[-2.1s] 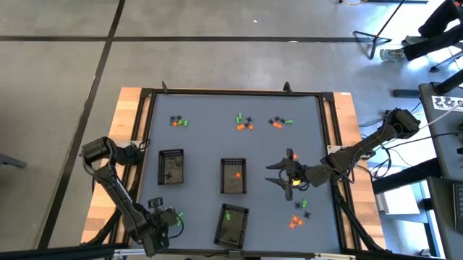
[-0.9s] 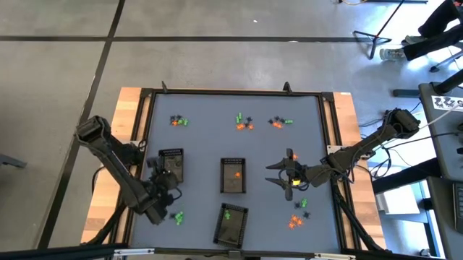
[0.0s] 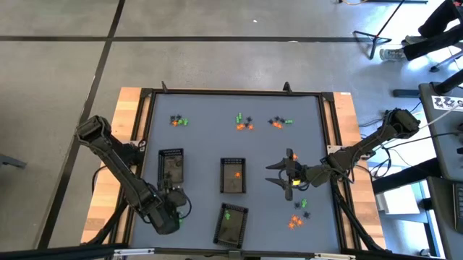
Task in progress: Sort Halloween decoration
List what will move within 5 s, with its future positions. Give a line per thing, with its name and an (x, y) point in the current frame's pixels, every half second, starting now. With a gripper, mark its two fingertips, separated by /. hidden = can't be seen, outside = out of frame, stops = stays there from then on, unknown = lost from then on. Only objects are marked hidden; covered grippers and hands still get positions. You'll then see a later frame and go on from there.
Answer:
green toy hand: (179, 220) hidden hidden hidden (182, 217) (195, 211) (208, 205) hidden hidden hidden hidden
robot's left gripper: (178, 201)/(180, 214) (179, 207)/(181, 220) (179, 206)/(182, 216) (178, 207)/(181, 213) (179, 209)/(180, 210) (194, 205)/(194, 207) (211, 203)/(211, 204) (211, 197)/(212, 206) (211, 195)/(211, 208) (209, 199)/(209, 206) (206, 202)/(206, 204)

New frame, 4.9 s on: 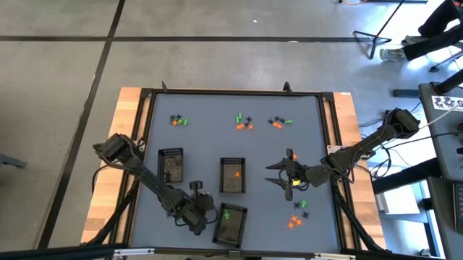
green toy hand: hidden hidden (226, 216) (231, 221) (237, 230) stops
robot's left gripper: (207, 202)/(207, 205) (213, 206)/(213, 207) (228, 215)/(228, 217) (231, 214)/(229, 221) (234, 203)/(233, 212) (212, 177)/(212, 186) (192, 163)/(194, 172) (195, 166)/(197, 174) stops
robot's right gripper: (265, 179)/(266, 169) (265, 179)/(266, 169) (265, 179)/(266, 169) (265, 179)/(266, 169) (265, 179)/(266, 169) (265, 179)/(266, 169) (265, 178)/(266, 168) (266, 180)/(267, 170) (285, 161)/(291, 156) (291, 157)/(298, 153) (294, 154)/(294, 154)

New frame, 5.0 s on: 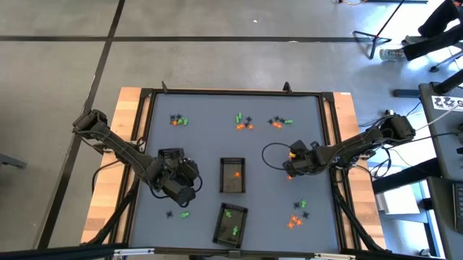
robot's right gripper: (294, 154)/(294, 154) (282, 150)/(282, 150) (250, 163)/(250, 163) (235, 172)/(235, 170) (239, 174)/(242, 166) (278, 155)/(284, 149) (270, 169)/(274, 162) (283, 155)/(287, 151) (285, 156)/(290, 152) (283, 153)/(284, 153) (258, 164)/(258, 164)

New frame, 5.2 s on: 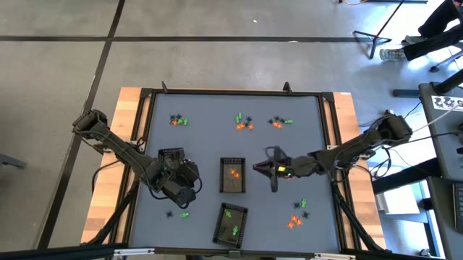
robot's left gripper: (196, 168)/(198, 177) (197, 167)/(198, 175) (200, 167)/(201, 176) (188, 135)/(191, 142) (180, 110)/(185, 115) (170, 113)/(176, 116) (170, 113)/(176, 116) (173, 118)/(179, 121) (176, 116)/(176, 117) (175, 115)/(175, 115) (174, 151)/(174, 151)
robot's right gripper: (252, 168)/(252, 167) (234, 181)/(235, 176) (233, 183)/(235, 173) (233, 183)/(235, 173) (234, 183)/(235, 173) (229, 180)/(231, 170) (228, 174)/(230, 164) stops

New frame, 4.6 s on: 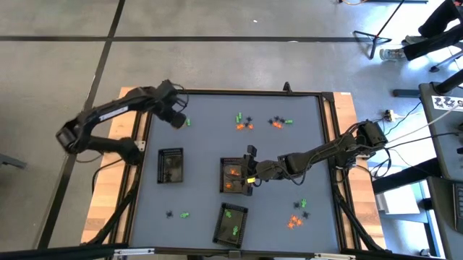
robot's left gripper: (175, 119)/(175, 119) (173, 158)/(173, 158) (170, 171)/(170, 171) (169, 172)/(170, 176) (175, 195)/(176, 201) (166, 213)/(167, 220) (168, 211)/(168, 217) (169, 214)/(169, 214) (170, 203)/(170, 203) (176, 209)/(176, 212) (173, 210)/(174, 215)

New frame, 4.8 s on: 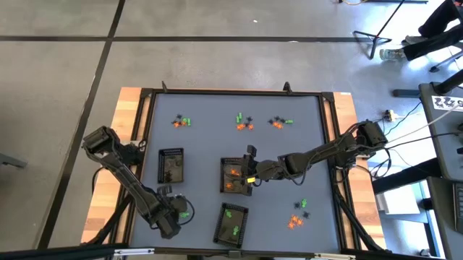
robot's left gripper: (173, 209)/(174, 215) (173, 210)/(174, 213) (172, 210)/(172, 210) (178, 213)/(178, 215) (176, 210)/(176, 217) (176, 211)/(176, 215) (173, 210)/(173, 210) (165, 195)/(165, 195) (165, 168)/(165, 168) (166, 163)/(168, 169) (189, 199)/(190, 205)

